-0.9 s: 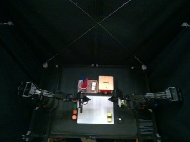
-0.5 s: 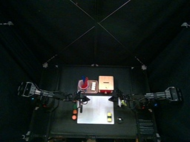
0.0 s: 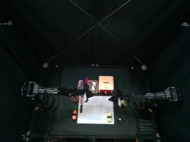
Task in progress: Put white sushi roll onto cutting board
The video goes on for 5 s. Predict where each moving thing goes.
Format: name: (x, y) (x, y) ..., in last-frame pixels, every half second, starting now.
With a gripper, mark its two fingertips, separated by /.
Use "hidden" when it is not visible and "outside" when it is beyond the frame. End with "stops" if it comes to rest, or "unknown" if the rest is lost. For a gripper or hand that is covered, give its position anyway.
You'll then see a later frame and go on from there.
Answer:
robot's left gripper: (95, 93)/(96, 95) (94, 92)/(95, 94) (93, 88)/(96, 91) (94, 86)/(98, 89) (93, 87)/(99, 90) (92, 86)/(98, 89) (92, 87)/(97, 90) stops

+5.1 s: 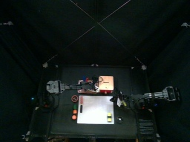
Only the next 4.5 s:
robot's left gripper: (92, 88)/(97, 90) (92, 88)/(97, 90) (92, 89)/(97, 91) (92, 96)/(98, 99) (92, 106)/(98, 108) (94, 109)/(99, 111) (94, 111)/(100, 112) (93, 110)/(100, 112) (92, 99)/(97, 104) (89, 94)/(91, 101)

